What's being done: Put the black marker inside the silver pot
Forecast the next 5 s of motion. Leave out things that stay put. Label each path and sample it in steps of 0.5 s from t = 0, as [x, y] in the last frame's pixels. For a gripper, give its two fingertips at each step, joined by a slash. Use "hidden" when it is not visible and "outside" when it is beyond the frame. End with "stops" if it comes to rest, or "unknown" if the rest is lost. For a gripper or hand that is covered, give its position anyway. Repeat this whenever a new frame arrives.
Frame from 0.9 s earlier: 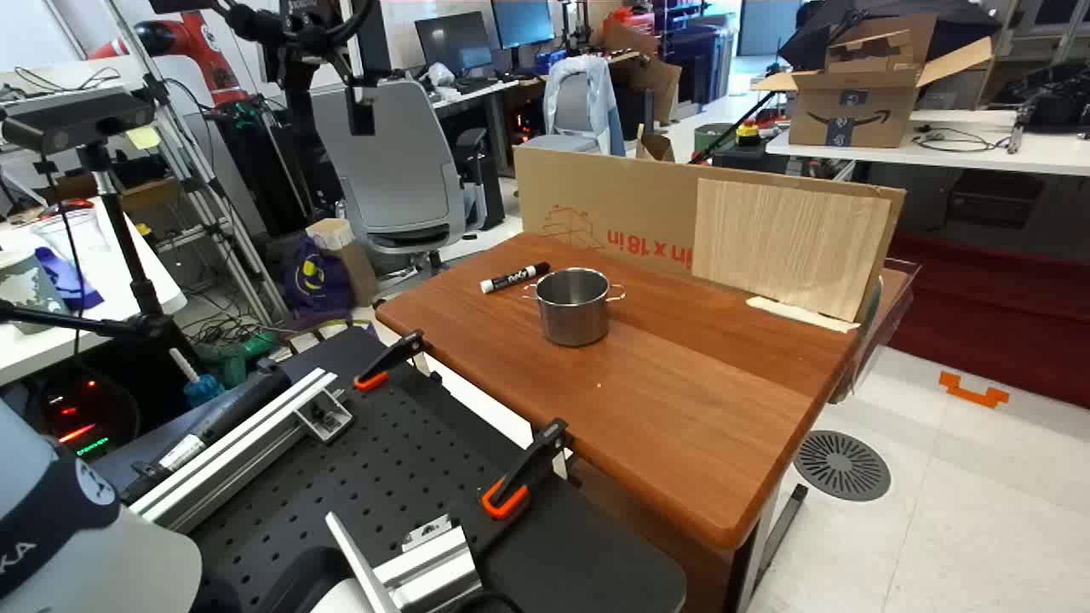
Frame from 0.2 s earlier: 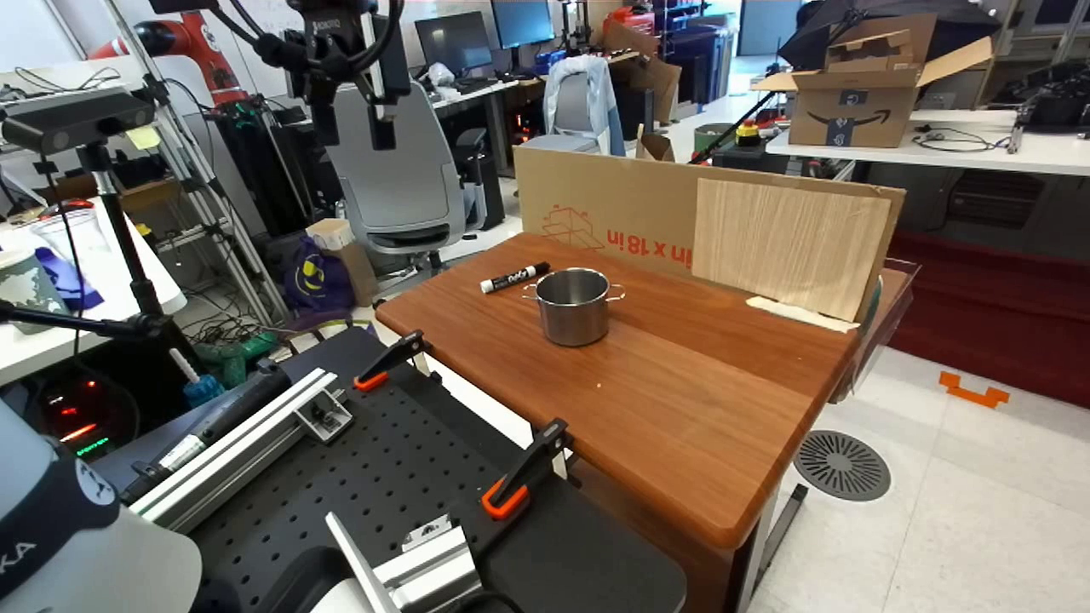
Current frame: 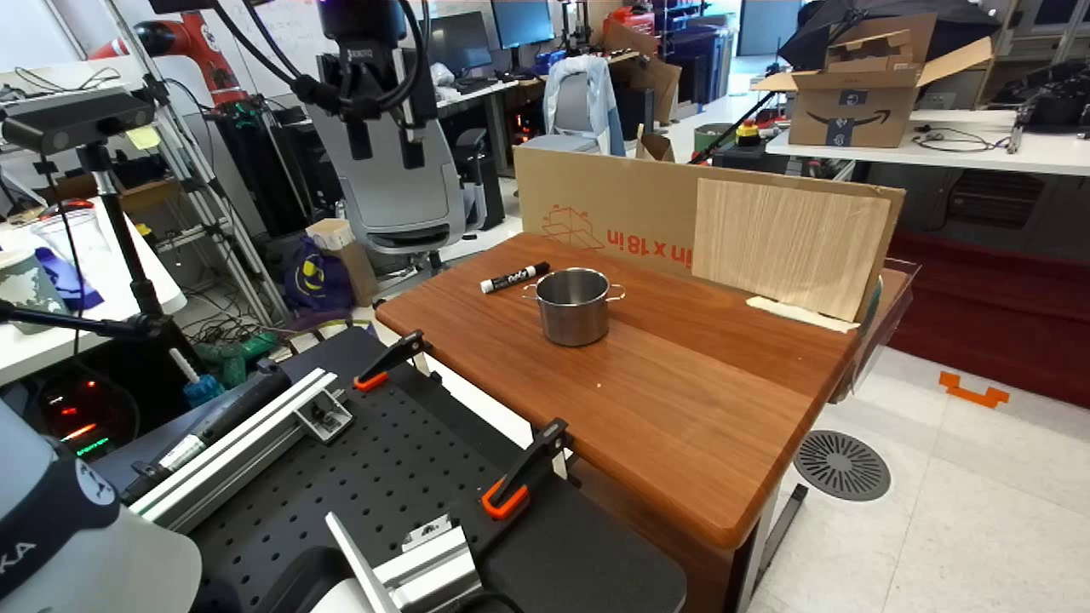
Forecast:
black marker: [514, 278] [514, 278] [514, 278] [514, 278] [514, 278] [514, 278] [515, 278] [517, 272] [523, 247] [536, 224] [560, 212]
gripper: [412, 166]/[364, 159] [468, 203]/[427, 184] [510, 232]/[476, 210] [527, 267]/[499, 243] [529, 274]/[505, 252] [542, 274]/[520, 252] [538, 283]/[524, 268] [536, 277]/[532, 273] [534, 256]/[530, 252] [551, 221]/[545, 217] [593, 196]/[587, 192]

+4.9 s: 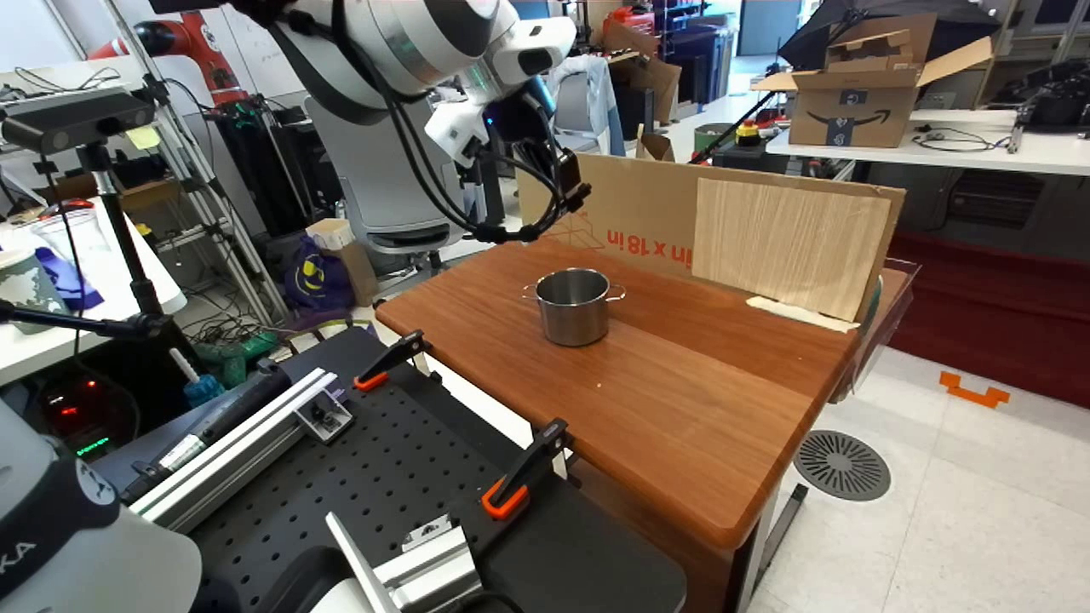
black marker: [559, 211] [565, 215] [571, 220] [571, 240] [577, 254] [584, 266] [589, 291] stops
gripper: [576, 207]/[569, 203] [622, 175]/[615, 172] [599, 194]/[593, 190] [591, 227]/[585, 223] [595, 242]/[590, 238] [604, 255]/[599, 250] [611, 274]/[604, 268] [617, 275]/[597, 258] [616, 272]/[592, 252] [599, 251]/[576, 229] [542, 271]/[523, 246]

